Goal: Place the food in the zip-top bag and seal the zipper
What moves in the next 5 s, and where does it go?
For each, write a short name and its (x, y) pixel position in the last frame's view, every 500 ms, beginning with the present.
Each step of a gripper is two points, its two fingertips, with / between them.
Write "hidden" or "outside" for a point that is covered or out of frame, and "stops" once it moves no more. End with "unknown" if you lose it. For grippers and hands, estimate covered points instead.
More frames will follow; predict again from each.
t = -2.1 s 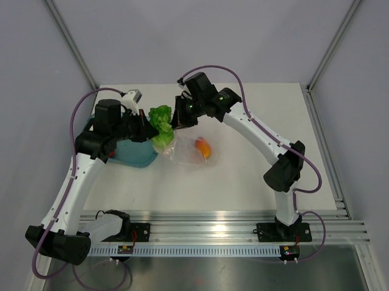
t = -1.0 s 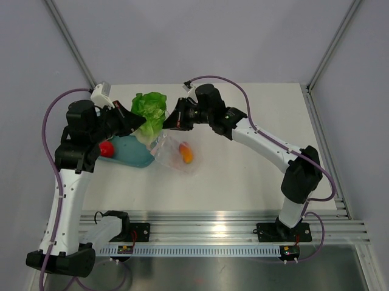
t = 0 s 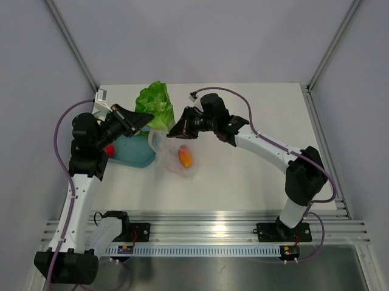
green lettuce: (155, 107) (153, 110) (151, 112) (150, 114) (155, 122) (160, 126) (162, 127) (167, 131) (176, 133) (177, 136) (173, 137)
clear zip-top bag: (174, 152) (178, 148) (181, 145) (185, 141) (188, 144) (192, 145) (193, 148) (193, 148) (198, 140) (198, 139) (192, 141)
orange-red mango: (185, 156) (188, 157) (191, 158) (194, 159) (201, 152) (208, 144) (209, 149) (210, 150) (215, 138) (211, 137) (203, 142)
robot's left gripper: (153, 115)/(153, 115) (150, 113)/(150, 113) (148, 120)/(148, 120) (145, 121)/(145, 120) (148, 130)/(149, 129) (152, 128)/(153, 128) (156, 125)/(156, 124) (161, 135)/(161, 135) (171, 138)/(171, 138) (174, 138)/(174, 138) (162, 136)/(162, 136)
robot's right gripper: (168, 135)/(168, 135) (174, 123)/(174, 123) (176, 119)/(176, 119) (173, 115)/(173, 115) (172, 113)/(172, 113) (169, 113)/(169, 113) (167, 116)/(167, 116) (163, 115)/(163, 115) (159, 116)/(159, 116) (160, 119)/(160, 119) (156, 117)/(156, 117)

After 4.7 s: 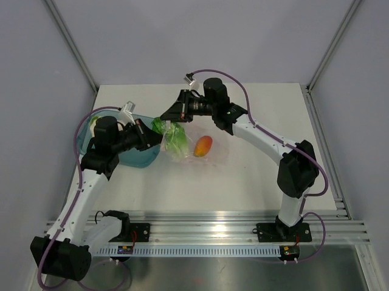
green lettuce: (172, 138) (174, 137) (176, 137) (172, 139) (161, 136) (151, 128) (145, 128) (146, 130) (151, 132) (153, 131) (159, 124)
clear zip-top bag: (194, 144) (190, 139) (186, 134) (184, 137) (178, 136) (166, 128) (163, 130) (165, 133) (172, 135) (177, 135) (186, 130)
orange-red mango: (203, 146) (203, 139) (203, 133) (197, 138) (179, 139) (167, 125) (164, 130) (169, 134) (178, 135) (184, 136) (193, 132)
robot's left gripper: (166, 137)/(166, 137) (164, 137)/(164, 137) (168, 136)/(168, 136) (164, 141)/(164, 141) (155, 141)/(159, 139) (147, 137)/(157, 134) (138, 133)/(152, 130) (135, 133)/(152, 129) (126, 126)/(145, 123) (116, 141)/(132, 130) (131, 151)/(137, 141)
robot's right gripper: (161, 118)/(161, 118) (145, 123)/(145, 123) (143, 127)/(143, 127) (145, 127)/(145, 127) (146, 121)/(146, 121) (138, 115)/(138, 115) (135, 112)/(135, 112) (137, 114)/(137, 114) (142, 116)/(142, 116) (149, 115)/(149, 115) (158, 107)/(158, 107)

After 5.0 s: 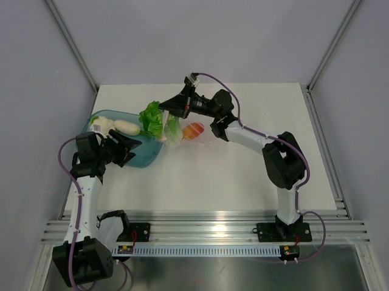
green lettuce: (160, 123) (159, 123) (159, 122) (159, 122) (163, 124) (175, 127) (196, 136) (205, 143) (207, 144) (210, 145) (214, 151)
clear zip-top bag: (187, 130) (186, 129) (186, 129) (186, 129) (184, 132) (184, 139) (205, 150) (225, 156) (219, 150) (212, 145) (211, 147)
orange-red mango: (193, 131) (193, 131) (192, 130) (192, 130) (190, 133) (189, 143) (215, 158) (240, 164) (229, 164) (219, 163) (222, 166)
robot's left gripper: (134, 152)/(140, 142) (143, 137)/(145, 129) (149, 136)/(150, 129) (156, 136)/(157, 130) (162, 134)/(162, 134) (166, 141)/(166, 141) (187, 144)/(187, 144) (193, 146)/(193, 146) (190, 136)/(190, 136) (195, 130)/(195, 130) (196, 132)/(196, 132)
robot's right gripper: (158, 107)/(158, 107) (159, 108)/(159, 108) (159, 105)/(159, 105) (159, 105)/(159, 105) (158, 106)/(158, 106) (179, 121)/(179, 121) (207, 138)/(207, 138) (203, 136)/(203, 136) (208, 141)/(208, 141) (208, 135)/(208, 135) (212, 135)/(212, 135)

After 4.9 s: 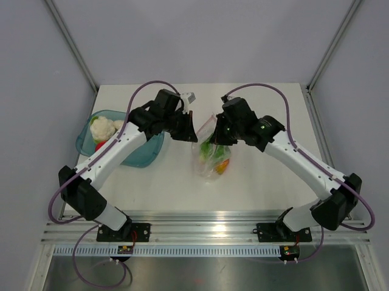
green lettuce: (213, 152) (215, 150) (215, 154) (210, 152) (211, 154) (211, 155) (211, 156) stops
clear zip-top bag: (212, 149) (207, 144) (207, 150) (203, 148) (204, 147) stops
white radish with green leaves: (130, 129) (130, 129) (130, 129) (130, 129) (130, 129) (130, 129) (131, 128) (128, 133) (120, 124) (160, 116) (188, 124)
robot's left gripper: (197, 139)/(197, 139) (179, 124)/(179, 124) (169, 131)/(178, 130) (132, 121)/(147, 115) (123, 131)/(137, 121) (125, 135)/(136, 124) (122, 133)/(131, 121) (122, 133)/(128, 127) (114, 115)/(122, 109) (155, 108)/(164, 109) (184, 118)/(193, 121)
robot's right gripper: (211, 140)/(211, 140) (218, 124)/(218, 124) (206, 127)/(206, 127) (199, 125)/(199, 125) (199, 130)/(199, 130) (200, 132)/(200, 132) (200, 135)/(200, 135) (201, 138)/(201, 138) (200, 139)/(200, 139) (193, 138)/(193, 138) (195, 139)/(195, 139)

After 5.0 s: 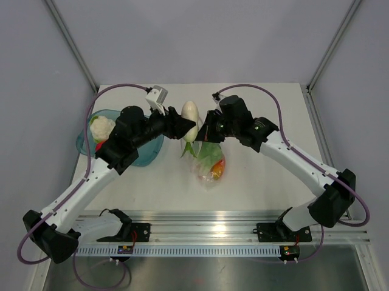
green lettuce: (209, 158) (210, 160) (211, 162) (212, 163) (213, 161) (213, 161) (214, 163) (214, 163) (214, 163) (208, 160) (198, 156)
clear zip-top bag: (205, 150) (206, 154) (206, 158) (207, 158) (207, 155) (207, 155) (208, 155) (208, 155) (208, 155) (201, 155) (190, 153)
orange-red mango: (218, 169) (218, 173) (220, 180) (220, 180) (218, 177) (218, 177) (219, 178) (219, 178) (219, 178) (217, 175) (211, 171)
white radish with green leaves: (190, 125) (195, 130) (198, 137) (196, 146) (199, 153) (200, 154) (200, 155) (200, 155) (200, 155) (192, 153) (179, 151)
red tomato: (105, 149) (105, 149) (105, 149) (105, 149) hidden (106, 149) (106, 148) (108, 148) (112, 145) (125, 133) (140, 128)
robot's left gripper: (185, 118)/(194, 121) (192, 125)/(201, 128) (192, 135)/(201, 138) (192, 143)/(202, 148) (184, 128)/(198, 138) (115, 122)/(136, 115) (96, 148)/(115, 138) (98, 149)/(114, 141) (102, 147)/(116, 139) (115, 133)/(130, 125) (127, 127)/(142, 122)
robot's right gripper: (195, 138)/(195, 138) (199, 138)/(199, 138) (201, 137)/(201, 137) (201, 137)/(201, 137) (203, 135)/(203, 135) (203, 137)/(203, 137) (201, 140)/(201, 140) (201, 141)/(201, 141) (201, 141)/(201, 141) (191, 137)/(191, 137) (171, 128)/(171, 128)

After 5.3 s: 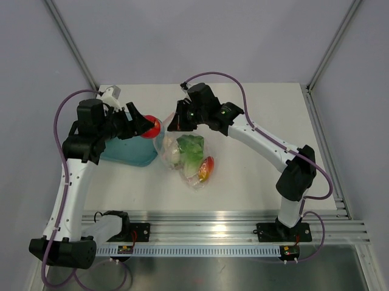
green lettuce: (191, 154) (193, 154) (193, 155) (193, 157) (193, 157) (192, 156) (189, 151) (206, 159) (194, 144) (202, 157) (208, 167)
clear zip-top bag: (185, 152) (188, 151) (187, 154) (187, 155) (189, 154) (186, 152) (181, 145) (195, 151) (189, 144) (196, 151) (201, 156)
orange-red mango: (206, 169) (206, 170) (203, 171) (203, 171) (202, 174) (197, 173) (191, 168) (211, 173) (200, 162) (210, 171) (217, 178)
white radish with green leaves: (172, 150) (176, 152) (176, 154) (177, 154) (178, 148) (178, 141) (175, 134) (189, 143) (185, 140) (192, 148) (198, 153)
red tomato: (150, 127) (163, 135) (171, 142) (175, 147) (176, 147) (176, 147) (174, 143) (187, 157) (188, 157) (200, 162) (207, 165)
robot's left gripper: (139, 127)/(153, 124) (156, 135)/(167, 131) (166, 142)/(177, 139) (164, 146)/(180, 144) (163, 141)/(170, 142) (154, 142)/(166, 141) (163, 130)/(163, 130) (173, 137)/(173, 137) (180, 143)/(180, 143) (179, 136)/(179, 136) (178, 140)/(178, 140)
robot's right gripper: (169, 129)/(169, 129) (176, 133)/(176, 133) (174, 130)/(174, 130) (175, 132)/(175, 132) (177, 133)/(177, 133) (180, 133)/(180, 133) (191, 128)/(191, 128) (204, 132)/(204, 132) (204, 140)/(204, 140) (206, 136)/(206, 136) (202, 138)/(206, 137)

